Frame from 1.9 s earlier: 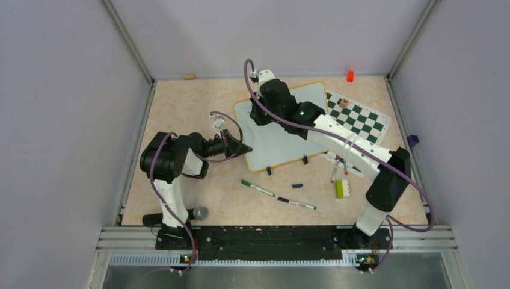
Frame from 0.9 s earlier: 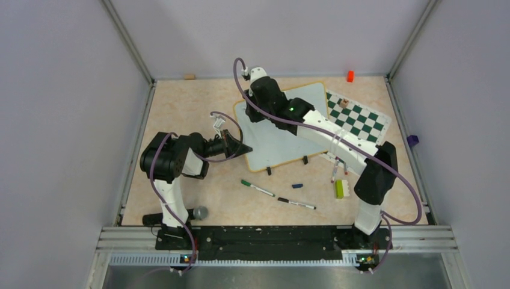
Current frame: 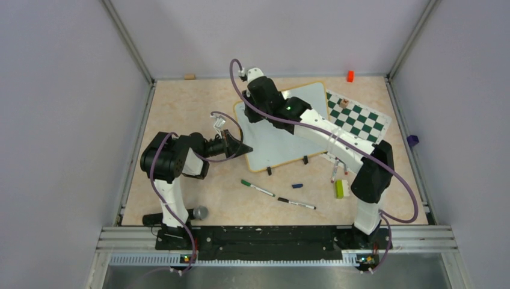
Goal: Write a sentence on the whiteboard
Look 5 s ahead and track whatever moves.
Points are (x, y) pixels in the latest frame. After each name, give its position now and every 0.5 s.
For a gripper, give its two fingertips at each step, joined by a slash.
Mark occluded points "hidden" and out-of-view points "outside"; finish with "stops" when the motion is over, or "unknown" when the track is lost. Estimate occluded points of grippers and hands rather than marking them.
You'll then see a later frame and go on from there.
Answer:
robot's right gripper: (246, 113)/(247, 112) (246, 117)/(247, 117) (249, 117)/(250, 116) (252, 120)/(253, 119) (248, 124)/(249, 124) (253, 119)/(254, 119) (258, 116)/(260, 115) stops

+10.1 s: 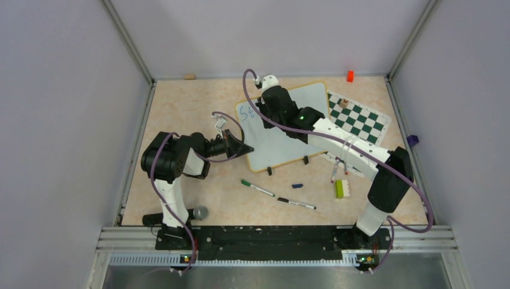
robot's right gripper: (264, 116)/(265, 115) (264, 115)/(266, 115) (265, 119)/(266, 118) (266, 120)/(267, 119) (265, 118)/(267, 117) (266, 116)/(268, 115) (273, 107)/(274, 106) (270, 111)/(272, 111) stops

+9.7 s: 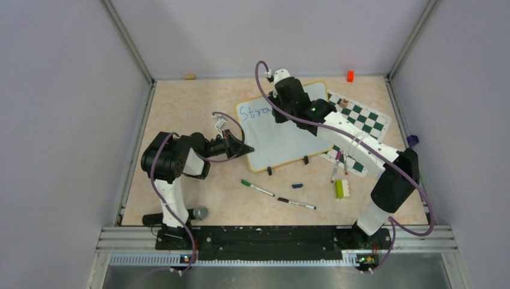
robot's right gripper: (275, 112)/(276, 111) (277, 111)/(278, 110) (278, 112)/(279, 111) (280, 115)/(281, 115) (282, 114)/(283, 113) (285, 109)/(286, 108) (287, 108)/(288, 107) (284, 108)/(285, 107) (284, 111)/(286, 111) (288, 110)/(289, 110) (287, 106)/(288, 105)

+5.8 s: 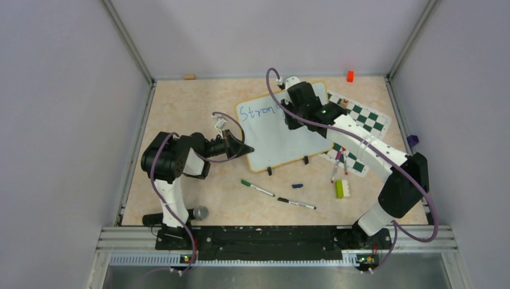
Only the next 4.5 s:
blue marker: hidden hidden (308, 127) (315, 135) (313, 137) (310, 140) (307, 142) (304, 141) (303, 139) (302, 126)
robot's right gripper: (288, 121)/(289, 120) (290, 117)/(291, 116) (311, 130)/(312, 130) (314, 136)/(315, 136) (312, 138)/(313, 137) (311, 141)/(312, 140) (306, 142)/(307, 142) (304, 140)/(305, 140) (304, 141)/(305, 141) (303, 125)/(304, 124)

